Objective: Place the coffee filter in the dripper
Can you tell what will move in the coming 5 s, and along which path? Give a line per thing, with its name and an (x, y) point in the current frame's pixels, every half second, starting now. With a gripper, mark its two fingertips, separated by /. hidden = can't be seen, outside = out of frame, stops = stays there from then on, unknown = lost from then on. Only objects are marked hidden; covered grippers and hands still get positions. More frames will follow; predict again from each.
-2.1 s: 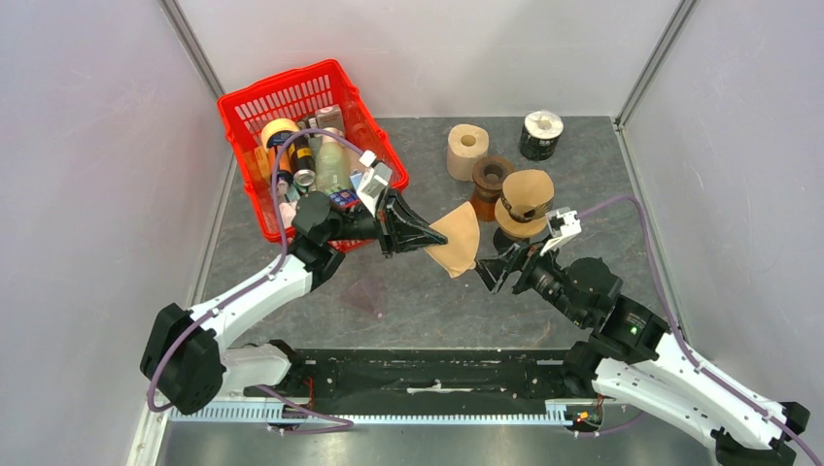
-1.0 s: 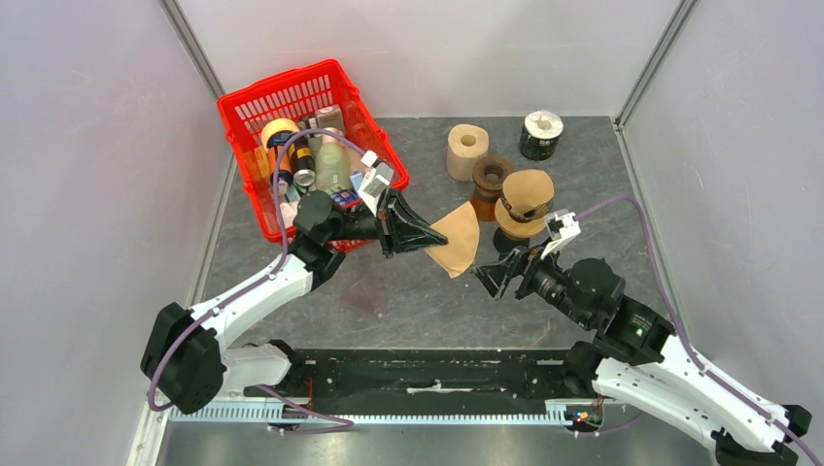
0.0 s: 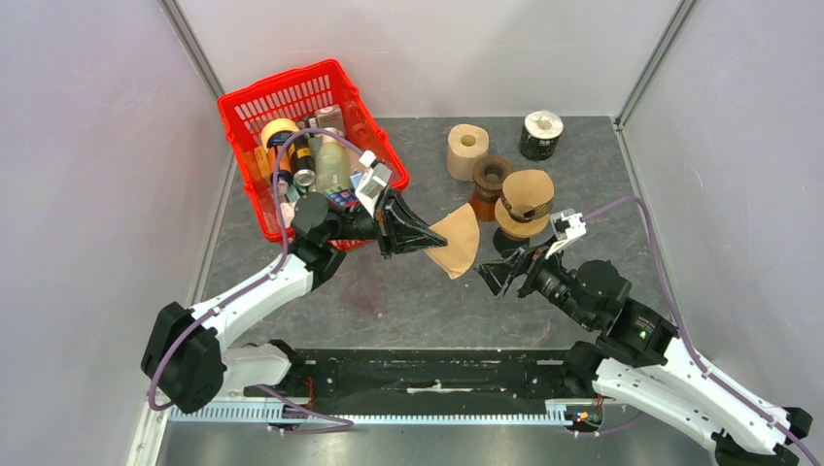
robot's right gripper: (473, 263)/(499, 252) (469, 263)/(495, 252) (466, 264)/(492, 252) (447, 265)/(470, 248) (443, 261)/(464, 240) (481, 262)/(507, 248) (479, 265)/(507, 251) (477, 262)/(505, 248) (480, 258)/(510, 246) (477, 260)/(507, 247) (475, 263)/(504, 250)

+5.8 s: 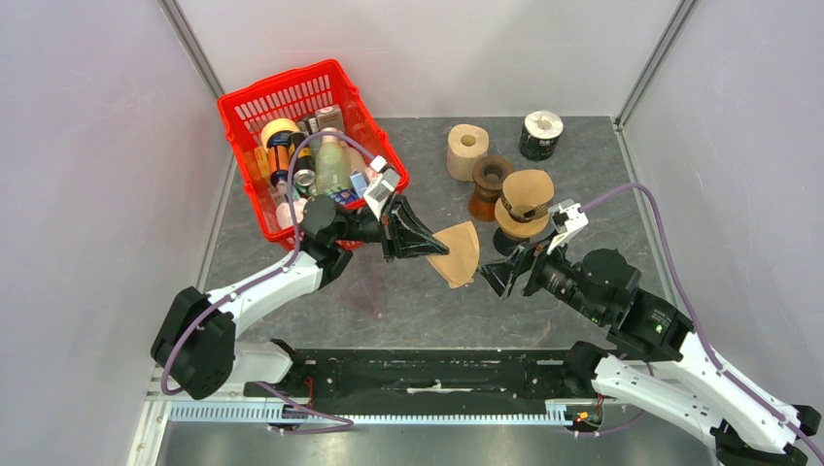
brown paper coffee filter: (455, 254) (456, 252) (457, 249) (457, 233) (456, 219) (455, 216) (455, 214) (454, 214) (453, 215) (454, 221) (456, 228)
robot's left gripper: (449, 249)/(449, 249) (450, 247)/(450, 247) (450, 246)/(450, 246) (452, 232)/(452, 232) (448, 218)/(448, 218) (446, 216)/(446, 216) (446, 216)/(446, 216) (447, 219)/(447, 219) (445, 220)/(445, 220) (445, 223)/(445, 223) (447, 228)/(447, 228)
robot's right gripper: (475, 264)/(503, 250) (476, 264)/(504, 250) (476, 265)/(504, 252) (473, 270)/(500, 257) (467, 266)/(491, 251) (459, 259)/(482, 245) (464, 253)/(488, 241) (467, 251)/(491, 240) (468, 249)/(490, 238) (467, 248)/(490, 236) (473, 252)/(496, 238)

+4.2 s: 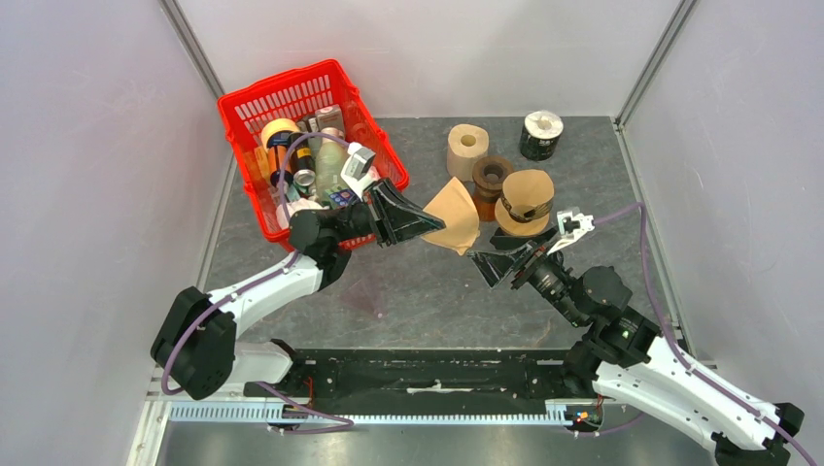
brown paper coffee filter: (453, 216) (455, 224) (457, 232) (457, 244) (456, 255) stops
robot's left gripper: (445, 222)/(445, 222) (446, 226)/(446, 226) (448, 230)/(448, 230) (448, 248)/(448, 248) (448, 252)/(448, 252) (447, 255)/(447, 255) (448, 256)/(448, 256) (455, 259)/(455, 259) (458, 256)/(458, 256) (458, 254)/(458, 254) (457, 261)/(457, 261)
robot's right gripper: (467, 249)/(489, 237) (472, 247)/(495, 236) (466, 258)/(486, 242) (475, 292)/(487, 271) (457, 294)/(460, 283) (461, 294)/(462, 288) (461, 293)/(461, 293) (459, 294)/(459, 294) (460, 284)/(460, 284) (460, 285)/(460, 285) (439, 264)/(439, 264)

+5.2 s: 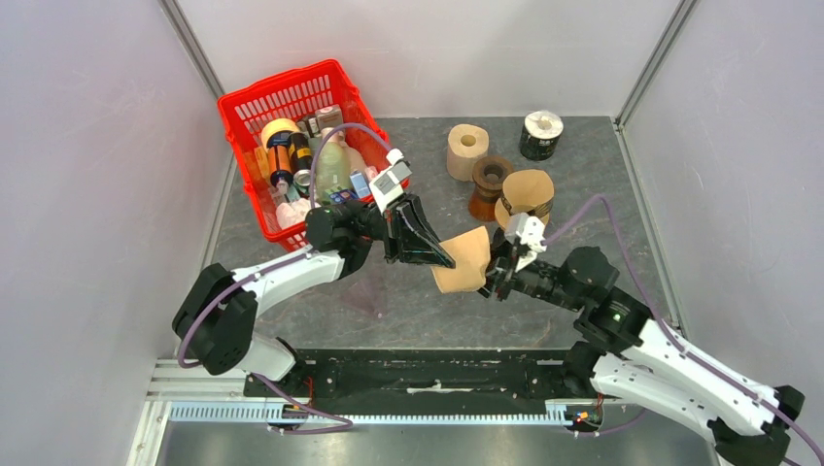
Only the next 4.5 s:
brown paper coffee filter: (463, 260) (471, 251) (467, 229) (465, 232) (465, 234) (465, 236) (465, 239) (465, 244) (464, 250) (462, 254)
robot's left gripper: (456, 262)/(456, 262) (458, 254)/(458, 254) (460, 229)/(460, 229) (459, 233)/(459, 233) (458, 235)/(458, 235) (458, 236)/(458, 236) (458, 238)/(458, 238) (457, 240)/(457, 240) (458, 247)/(458, 247) (459, 247)/(459, 247)
robot's right gripper: (450, 268)/(454, 257) (504, 270)/(531, 251) (494, 261)/(515, 244) (490, 244)/(511, 238) (488, 252)/(515, 247) (492, 256)/(517, 248) (482, 257)/(505, 246) (472, 251)/(494, 237) (455, 253)/(468, 236) (460, 248)/(462, 246)

